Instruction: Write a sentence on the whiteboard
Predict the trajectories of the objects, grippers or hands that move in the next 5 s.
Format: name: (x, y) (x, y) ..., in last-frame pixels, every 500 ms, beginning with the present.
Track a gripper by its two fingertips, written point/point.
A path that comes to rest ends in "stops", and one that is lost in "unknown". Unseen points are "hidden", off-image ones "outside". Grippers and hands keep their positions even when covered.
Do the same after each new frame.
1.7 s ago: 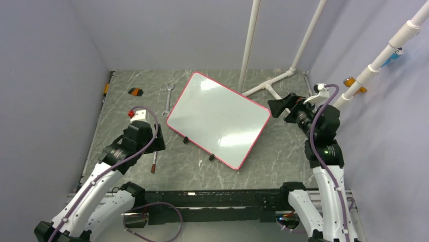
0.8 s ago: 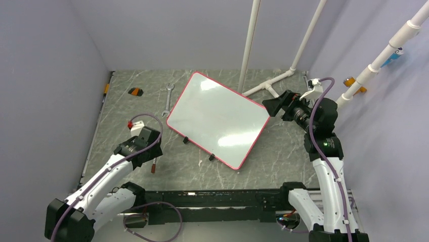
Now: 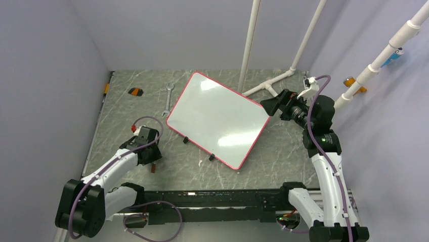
white marker: (156, 154) (159, 151) (166, 136) (177, 113) (194, 120) (198, 125) (199, 127) (200, 126) (201, 119) (202, 115) (203, 116)
red marker cap: (153, 168) (159, 165) (165, 151) (171, 130) (184, 135) (187, 139) (187, 140) (188, 138) (189, 128) (190, 123) (190, 125)
robot's left gripper: (151, 160)/(159, 157) (157, 156)/(157, 156) (163, 137)/(163, 137) (177, 116)/(177, 116) (192, 125)/(192, 125) (195, 129)/(195, 129) (196, 130)/(196, 130) (195, 130)/(196, 132) (189, 123)/(192, 136) (193, 124)/(194, 132) (194, 128)/(194, 129)
robot's right gripper: (262, 101)/(277, 104) (259, 104)/(273, 107) (261, 105)/(276, 107) (255, 105)/(266, 104) (222, 117)/(231, 111) (206, 117)/(213, 112) (196, 125)/(200, 122) (195, 126)/(196, 125) (204, 109)/(206, 109) (201, 110)/(202, 109) (199, 114)/(200, 113)

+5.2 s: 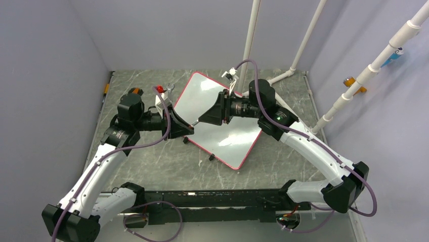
white marker: (204, 117) (206, 125) (206, 126) (206, 126) (206, 127) (206, 127) (205, 128) (205, 128) (218, 125) (232, 120) (240, 120)
red marker cap: (190, 127) (192, 134) (192, 135) (192, 135) (191, 136) (191, 136) (191, 137) (190, 138) (188, 134) (186, 130) hidden
robot's left gripper: (193, 130)/(194, 131) (195, 137)/(195, 139) (195, 137)/(195, 139) (195, 137)/(195, 139) (195, 137)/(195, 139) (194, 138)/(194, 140) (194, 139)/(194, 141) (193, 139)/(193, 141) (193, 135)/(194, 137) (191, 132)/(192, 134) (167, 142)/(168, 142)
robot's right gripper: (199, 118)/(202, 116) (201, 129)/(204, 124) (198, 130)/(200, 128) (198, 131)/(199, 129) (197, 132)/(198, 131) (196, 134)/(197, 132) (196, 134)/(196, 133) (196, 134)/(197, 133) (211, 125)/(212, 125) (228, 122)/(229, 122) (237, 119)/(239, 119)

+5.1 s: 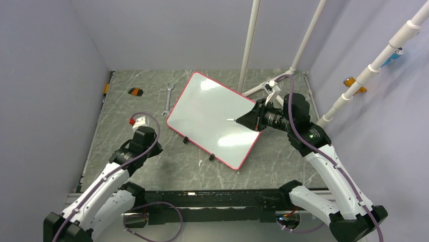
red-framed whiteboard: (219, 120) (219, 120) (219, 120) (219, 120) (219, 120) (219, 121) (220, 121) (220, 124) (222, 129) (223, 135) (223, 136)
robot's left gripper: (158, 146)/(160, 146) (143, 161)/(149, 157) (141, 147)/(155, 139) (158, 97)/(172, 94) (176, 74)/(188, 74) (188, 61)/(196, 62) (199, 70)/(202, 70) (197, 75)/(199, 75) (193, 86)/(195, 87) (188, 96)/(193, 97) (187, 84)/(196, 89)

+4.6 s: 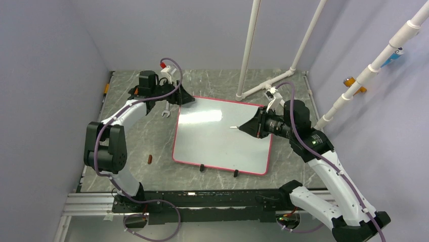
red-framed whiteboard: (223, 136) (223, 136) (223, 136) (223, 136) (223, 136) (224, 136) (223, 137) (227, 144) (228, 147) stops
white marker: (245, 128) (245, 128) (245, 129) (245, 130) (244, 131) (243, 133) (243, 133) (243, 134) (240, 136) (237, 138) (236, 140)
robot's left gripper: (187, 97)/(195, 99) (190, 74)/(198, 80) (199, 89)/(203, 93) (205, 99)/(208, 103) (205, 103)/(206, 105) (204, 103)/(205, 106) (202, 106)/(204, 110) (202, 113)/(204, 119) (197, 116)/(199, 123) (194, 107)/(197, 117) (205, 87)/(207, 101)
robot's right gripper: (240, 127)/(242, 127) (239, 128)/(241, 127) (240, 128)/(241, 128) (240, 129)/(242, 129) (239, 131)/(241, 131) (239, 132)/(240, 132) (239, 132)/(240, 132) (238, 133)/(239, 132) (235, 136)/(236, 135) (227, 139)/(228, 138) (230, 139)/(232, 138)

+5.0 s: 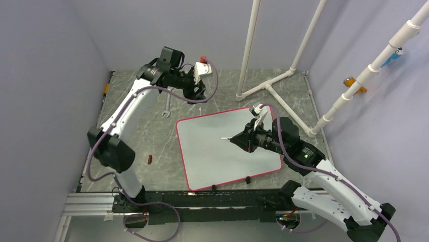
white marker: (236, 140) (238, 141) (239, 141) (239, 141) (238, 141) (235, 141) (226, 146) (212, 157) hidden hidden hidden
robot's left gripper: (205, 88)/(208, 101) (208, 110)/(209, 116) (210, 118)/(211, 122) (211, 122)/(211, 123) (209, 122)/(210, 124) (207, 121)/(208, 123) (205, 120)/(206, 123) stops
robot's right gripper: (231, 139)/(232, 138) (235, 140)/(236, 139) (234, 140)/(236, 139) (234, 141)/(236, 140) (233, 141)/(235, 140) (232, 140)/(234, 139) (220, 144)/(222, 142) (203, 152)/(204, 151) (191, 147)/(193, 146) (189, 146)/(191, 145) (186, 148)/(188, 146)

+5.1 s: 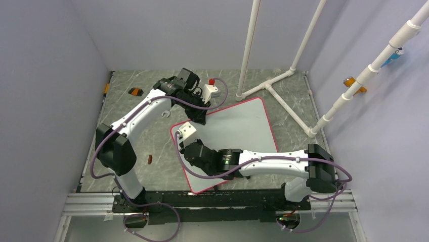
white marker: hidden hidden hidden hidden (194, 154) (203, 152) (213, 149) stops
robot's left gripper: (203, 119)/(204, 122) (202, 119)/(204, 122) (199, 114)/(201, 117) (199, 112)/(199, 112) (199, 110)/(200, 112) (198, 102)/(204, 111) (194, 102)/(198, 108) (200, 114)/(203, 117) (203, 122)/(205, 123) (205, 124)/(205, 124) (207, 125)/(207, 125)
robot's right gripper: (186, 148)/(188, 147) (187, 151)/(188, 149) (191, 153)/(193, 152) (187, 159)/(189, 157) (188, 152)/(189, 151) (196, 151)/(198, 150) (207, 149)/(209, 147) (209, 149)/(211, 147) stops

